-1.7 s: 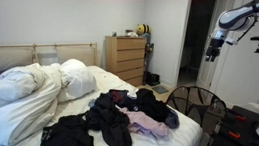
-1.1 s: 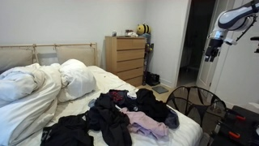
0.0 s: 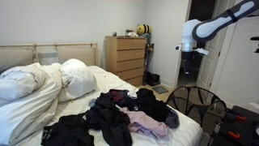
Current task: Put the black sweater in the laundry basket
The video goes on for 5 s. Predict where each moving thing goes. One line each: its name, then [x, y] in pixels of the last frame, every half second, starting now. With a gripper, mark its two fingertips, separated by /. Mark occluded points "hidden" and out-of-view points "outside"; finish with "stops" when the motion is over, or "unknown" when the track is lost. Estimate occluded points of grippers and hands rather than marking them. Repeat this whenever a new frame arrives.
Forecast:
black sweater: [153, 105] [153, 105] [153, 105] [153, 105] [153, 105] [153, 105] [153, 105] [153, 104] [153, 99] [154, 92] [153, 83]
gripper: [186, 73]/[187, 77] [175, 77]/[177, 82] [167, 83]/[169, 88] [161, 89]/[162, 94] [156, 94]/[157, 100] [154, 101]/[155, 107] [153, 105]/[154, 108] [152, 103]/[152, 104] [154, 85]/[154, 86] [156, 68]/[156, 68] [155, 47]/[155, 47]

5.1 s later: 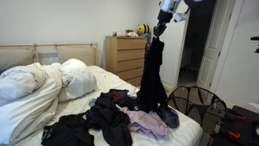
black sweater: [153, 80] [150, 70] [156, 59] [163, 53] [168, 50] [166, 55] [155, 65] [136, 79] [136, 76] [137, 71] [142, 63]
gripper: [155, 41]/[155, 41] [157, 24]/[156, 24] [169, 10]/[168, 10] outside outside outside [160, 11]/[158, 11] [142, 25]/[140, 25] [138, 22]/[137, 22] [137, 16]/[136, 16] outside

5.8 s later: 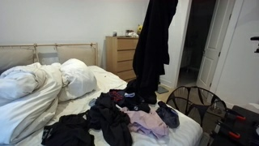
black sweater: [151, 49] [150, 58] [148, 68] [143, 78] [140, 87] [141, 91] [140, 100] [139, 112] stops
gripper: outside outside [149, 19]/[148, 20] [144, 42]/[144, 42] [143, 54]/[143, 54] [142, 66]/[142, 66] [143, 75]/[143, 75] [145, 67]/[144, 69] [149, 61]/[147, 62] [151, 69]/[150, 71] [151, 75]/[151, 78]

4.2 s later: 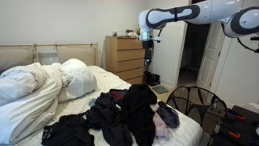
gripper: [150, 63]/[149, 65] [151, 72]/[150, 75] [150, 76]/[149, 79] [147, 80]/[148, 83] [147, 85]/[148, 89] [145, 90]/[146, 94] [146, 94]/[147, 98] [146, 97]/[147, 100] [144, 94]/[144, 94] [140, 80]/[140, 80] [135, 70]/[135, 70]

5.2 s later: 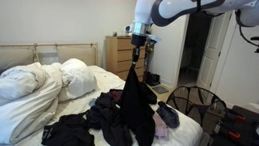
black sweater: [138, 109] [137, 115] [137, 117] stops
gripper: [133, 67]/[133, 67] [133, 72]/[133, 72] [147, 106]/[147, 107] [141, 114]/[141, 115] [128, 76]/[130, 83] [132, 78]/[135, 86] [143, 98]/[153, 103] [154, 113]/[168, 116] [155, 119]/[172, 120] [154, 123]/[171, 123] [154, 124]/[171, 124]

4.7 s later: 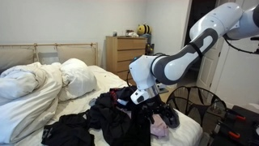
gripper: [154, 123]/[171, 123] [152, 128]/[168, 127] [137, 136]/[153, 135] [127, 142]/[144, 143] outside outside outside outside outside outside outside

